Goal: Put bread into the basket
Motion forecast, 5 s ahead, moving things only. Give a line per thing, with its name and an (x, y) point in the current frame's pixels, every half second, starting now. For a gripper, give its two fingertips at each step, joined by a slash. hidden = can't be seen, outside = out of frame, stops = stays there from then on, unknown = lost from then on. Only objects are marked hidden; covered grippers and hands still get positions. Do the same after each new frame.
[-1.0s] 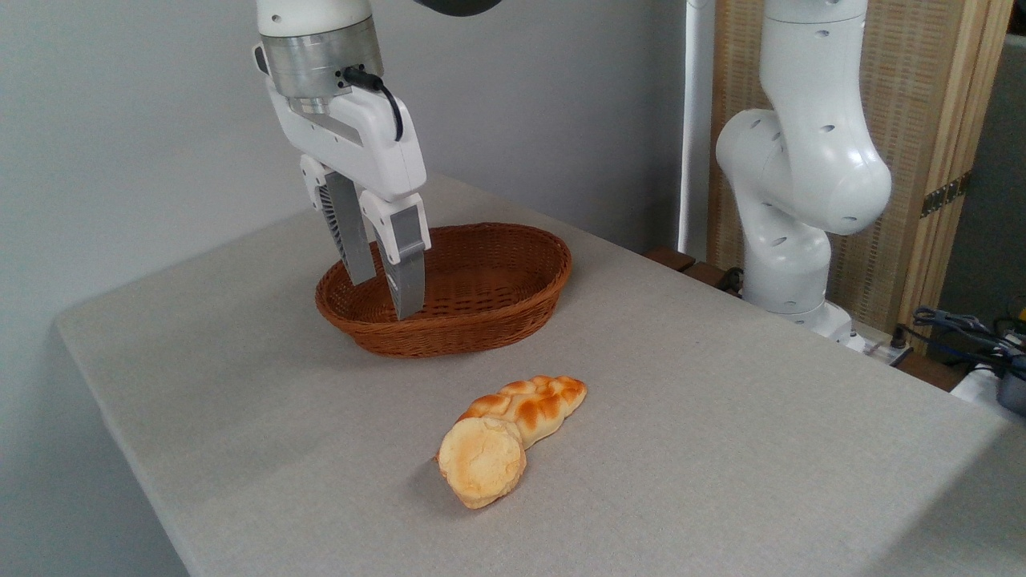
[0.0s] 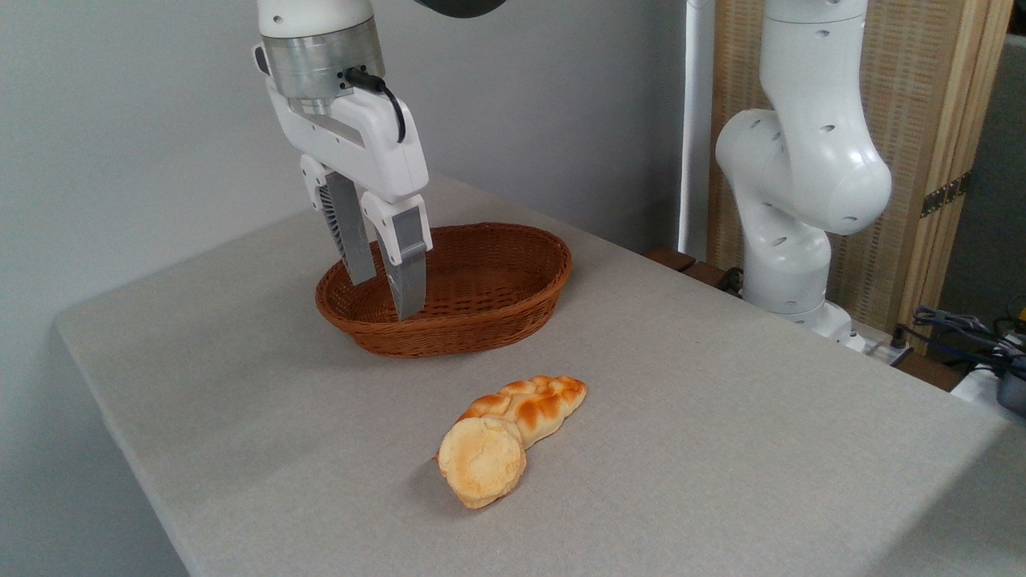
round pale bread bun: (481, 462) (481, 462) (481, 462) (481, 462) (481, 462) (479, 463) (475, 465) (475, 466) (463, 451) (402, 356) (374, 283)
white gripper with grey fingers: (364, 280)/(410, 314) (365, 281)/(411, 315) (377, 292)/(424, 327) (410, 333)/(460, 371) (444, 389)/(497, 434) (461, 426)/(513, 473) (463, 443)/(516, 489) (465, 446)/(514, 488) (458, 435)/(489, 461) (398, 342)/(424, 367) (372, 271)/(390, 292)

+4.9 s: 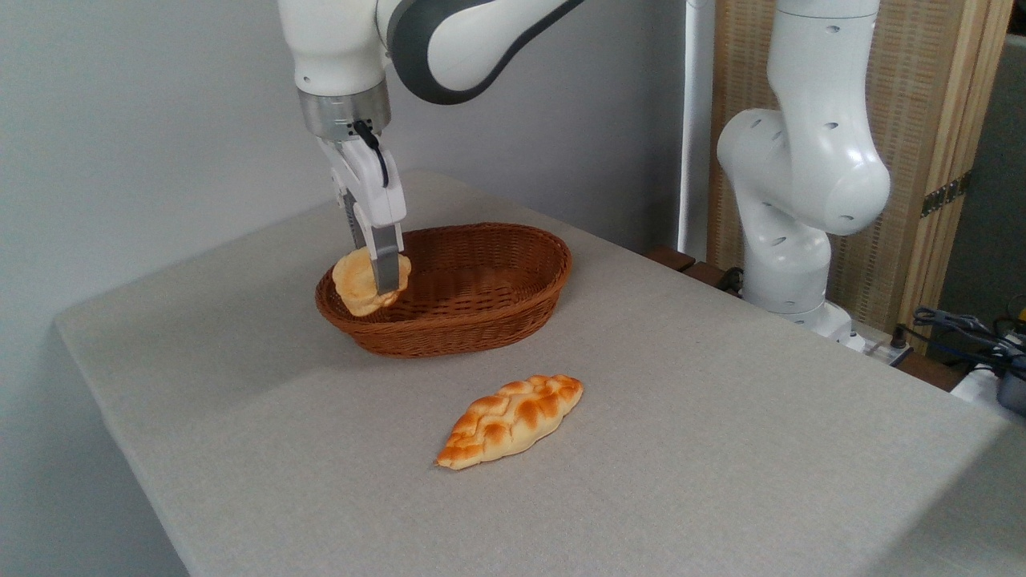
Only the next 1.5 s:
round pale bread bun: (370, 280) (391, 292) (402, 288) (402, 288)
white gripper with grey fingers: (369, 269)/(388, 292) (383, 276)/(401, 295) (359, 253)/(388, 292) (362, 274)/(410, 311)

